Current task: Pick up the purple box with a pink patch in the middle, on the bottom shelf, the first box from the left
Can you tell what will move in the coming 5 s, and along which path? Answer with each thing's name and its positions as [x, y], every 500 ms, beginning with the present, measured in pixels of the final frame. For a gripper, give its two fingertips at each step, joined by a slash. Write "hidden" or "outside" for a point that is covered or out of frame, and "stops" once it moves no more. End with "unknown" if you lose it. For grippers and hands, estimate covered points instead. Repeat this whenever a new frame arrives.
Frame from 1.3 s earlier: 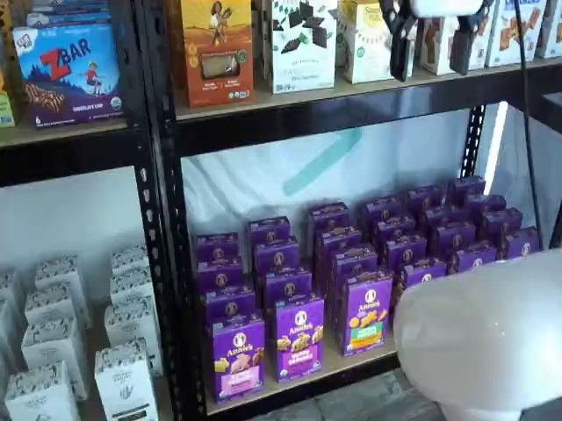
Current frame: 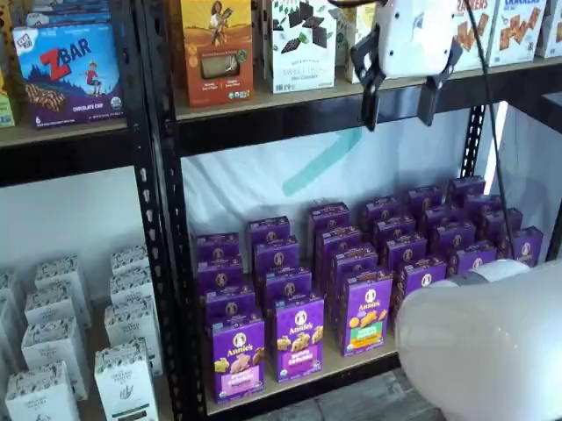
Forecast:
robot gripper: [371, 130]/[428, 125] [355, 169]/[409, 164] [342, 208]/[391, 202] [335, 237]/[382, 231] [331, 260]/[375, 255] [322, 280]/[364, 275] [305, 297]/[346, 291] [285, 310]/[325, 304] [270, 317]/[310, 310] [263, 319]/[302, 312] [262, 321]/[300, 313]

